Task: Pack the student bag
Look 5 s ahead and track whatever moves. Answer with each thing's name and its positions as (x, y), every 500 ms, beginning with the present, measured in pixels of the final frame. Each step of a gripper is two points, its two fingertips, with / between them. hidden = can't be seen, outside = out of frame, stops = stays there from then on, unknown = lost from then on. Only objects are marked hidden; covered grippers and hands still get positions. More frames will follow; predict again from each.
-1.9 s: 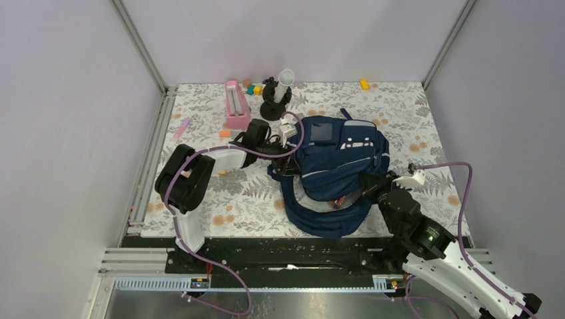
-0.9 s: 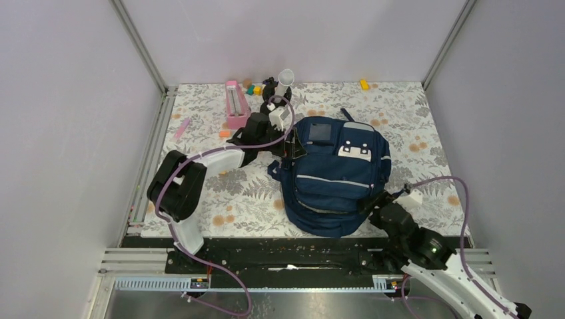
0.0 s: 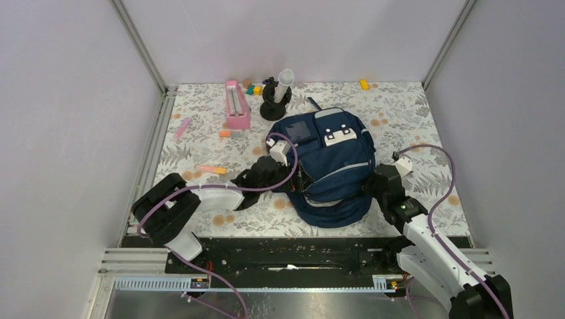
robot's left gripper: (297, 177)/(314, 181) (288, 180)/(307, 190) (276, 189)/(291, 198) (287, 182)/(299, 189) (287, 182)/(300, 192) (289, 183)/(296, 190) (296, 186)/(299, 188) (297, 186)/(298, 187) (301, 200)/(302, 201) (307, 204)/(307, 205) (315, 210)/(315, 210)
robot's right gripper: (366, 179)/(367, 180) (367, 168)/(386, 178) (360, 193)/(377, 203) (355, 196)/(370, 208) (354, 196)/(370, 207) (354, 195)/(369, 207) (354, 196)/(369, 207) (353, 196)/(368, 207) (352, 197)/(366, 208) (352, 198)/(362, 206) (353, 201)/(353, 201)

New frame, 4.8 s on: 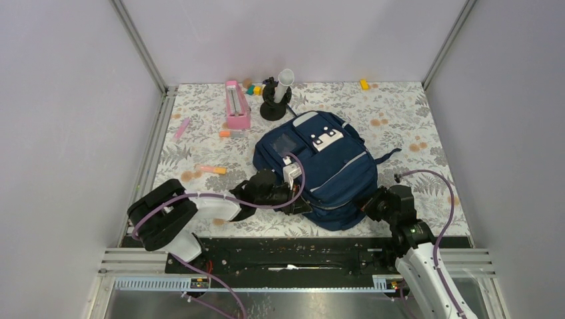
robot's left gripper: (312, 209)/(313, 210) (319, 212)/(320, 212) (323, 213)/(324, 213) (320, 210)/(320, 210) (315, 209)/(316, 209) (313, 208)/(314, 209) (309, 207)/(309, 208) (300, 206)/(301, 206) (299, 206)/(300, 207) (298, 207)/(298, 207) (298, 202)/(299, 202)
robot's right gripper: (354, 202)/(354, 202) (352, 201)/(352, 201) (343, 203)/(343, 203) (337, 201)/(339, 202) (342, 194)/(356, 201) (343, 185)/(356, 192) (343, 184)/(359, 191) (361, 181)/(376, 190) (355, 191)/(367, 199) (353, 193)/(353, 193) (354, 181)/(354, 181)

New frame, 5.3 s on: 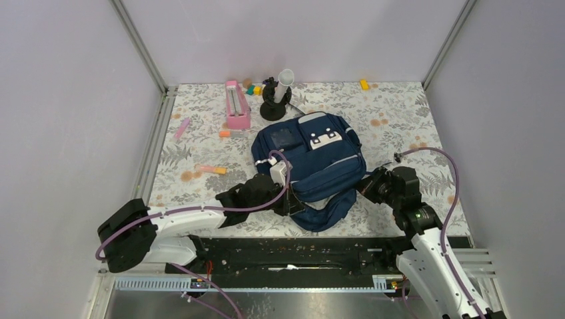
robot's left gripper: (304, 207)/(305, 207) (301, 203)/(301, 203) (296, 201)/(297, 201) (296, 205)/(296, 205) (294, 206)/(294, 206) (302, 209)/(303, 209) (295, 203)/(312, 208) (263, 190)/(282, 192) (267, 182)/(284, 179) stops
robot's right gripper: (353, 183)/(353, 183) (350, 183)/(362, 189) (351, 184)/(365, 189) (345, 185)/(358, 192) (343, 185)/(343, 185) (339, 179)/(339, 179) (337, 177)/(347, 180) (327, 193)/(339, 192) (303, 213)/(311, 208) (299, 212)/(307, 207) (297, 212)/(305, 207)

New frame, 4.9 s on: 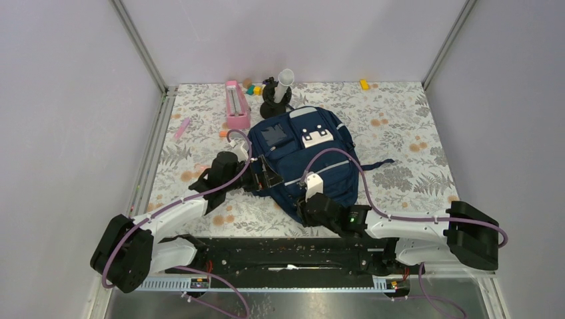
robot's left gripper: (266, 182)/(283, 179) (265, 184)/(282, 181) (264, 189)/(281, 186) (265, 189)/(281, 186) (265, 187)/(281, 184) (278, 187)/(288, 185) (284, 187)/(288, 186) (286, 185)/(286, 184) (283, 181)/(284, 180) (273, 173)/(274, 173) (263, 171)/(264, 170)
robot's right gripper: (297, 212)/(306, 207) (297, 207)/(305, 205) (297, 205)/(304, 204) (298, 203)/(298, 203) (299, 197)/(299, 197) (296, 199)/(296, 199) (292, 199)/(292, 199) (298, 198)/(298, 198) (313, 201)/(313, 201) (332, 195)/(332, 195) (340, 191)/(340, 191)

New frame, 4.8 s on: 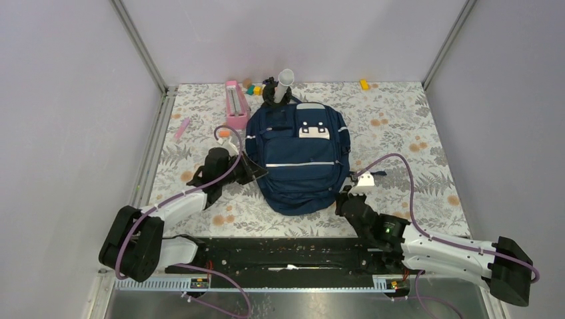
navy blue backpack: (298, 158) (295, 157) (292, 157) (290, 157) stops
robot's left gripper: (265, 171)/(266, 171) (259, 170)/(260, 170) (256, 170)/(256, 169) (253, 170)/(253, 169) stops
robot's right gripper: (337, 193)/(337, 193) (342, 183)/(342, 183) (343, 170)/(343, 170) (344, 161)/(344, 161) (336, 165)/(341, 167) (329, 169)/(333, 170) (327, 165)/(331, 168) (324, 165)/(327, 168) (325, 168)/(325, 168) (330, 162)/(330, 162) (331, 150)/(331, 150)

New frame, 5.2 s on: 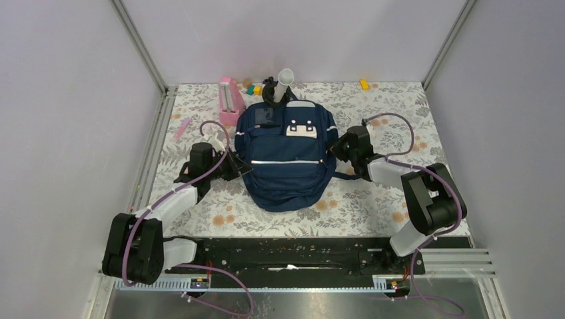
robot's right gripper: (330, 145)/(330, 145) (328, 140)/(329, 140) (332, 132)/(342, 135) (316, 165)/(323, 162) (313, 175)/(320, 171) (312, 171)/(317, 167) (313, 171)/(313, 171) (312, 178)/(312, 178) (310, 191)/(310, 191) (294, 198)/(294, 198) (291, 194)/(291, 194)

